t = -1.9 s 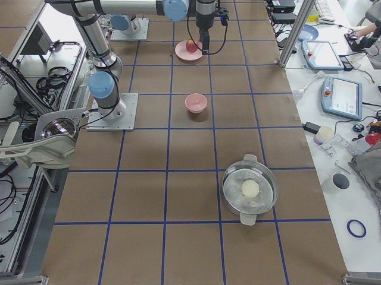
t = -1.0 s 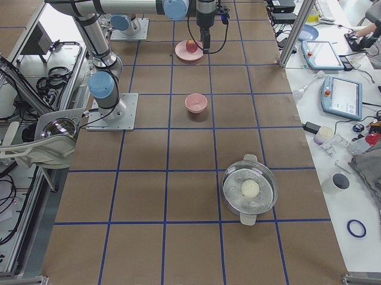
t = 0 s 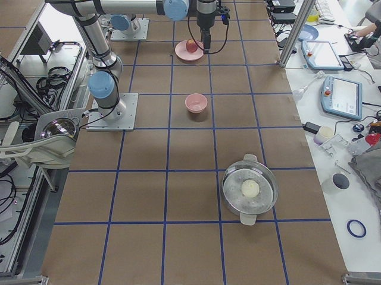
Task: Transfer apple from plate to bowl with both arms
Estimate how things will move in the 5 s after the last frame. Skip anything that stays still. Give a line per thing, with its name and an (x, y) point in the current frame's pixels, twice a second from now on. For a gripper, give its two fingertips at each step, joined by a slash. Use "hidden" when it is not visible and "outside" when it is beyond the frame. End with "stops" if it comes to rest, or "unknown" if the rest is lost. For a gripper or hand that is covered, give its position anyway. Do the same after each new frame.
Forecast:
red apple: (192, 46) (192, 46) (192, 46) (192, 46) (192, 46) (192, 46) (192, 46) (192, 46) (195, 44) (197, 42) (199, 40)
pink bowl: (196, 103) (196, 103) (196, 103) (196, 103) (196, 103) (196, 103) (196, 103) (196, 103) (198, 101) (200, 99) (201, 93)
left gripper: outside outside outside outside outside outside (193, 47)/(193, 42) (193, 48)/(193, 44) (196, 46)/(196, 42) (199, 44)/(198, 39) (201, 43)/(201, 38)
right gripper: (207, 54)/(206, 48) (207, 54)/(206, 48) (207, 54)/(206, 48) (208, 55)/(207, 49) (209, 75)/(208, 69) (211, 97)/(210, 90) (211, 114)/(210, 107) (206, 116)/(205, 110) (205, 114)/(204, 108) (203, 111)/(203, 107) (201, 105)/(201, 102)

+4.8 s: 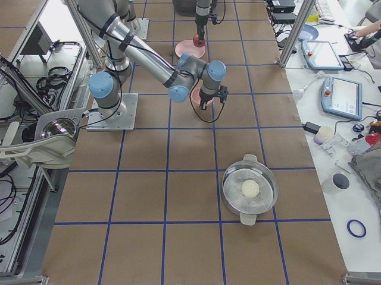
red apple: (199, 40) hidden hidden hidden hidden (196, 68) (196, 71) (196, 73) stops
pink bowl: (201, 97) (200, 86) (199, 75) stops
left gripper: (201, 43)/(200, 38) (203, 42)/(203, 38) (205, 42)/(205, 37) (204, 49)/(204, 45) (201, 59)/(201, 55) (198, 69)/(198, 64) (199, 72)/(198, 67) (200, 68)/(197, 62) outside outside outside
right gripper: (202, 109)/(202, 106) (199, 97)/(199, 94) (196, 84)/(196, 81) (200, 83)/(201, 80) (206, 86)/(206, 81) (211, 88)/(212, 82) (211, 84)/(211, 78) (212, 79)/(212, 73) (210, 69)/(210, 63) (207, 55)/(207, 50) (206, 49)/(205, 44)

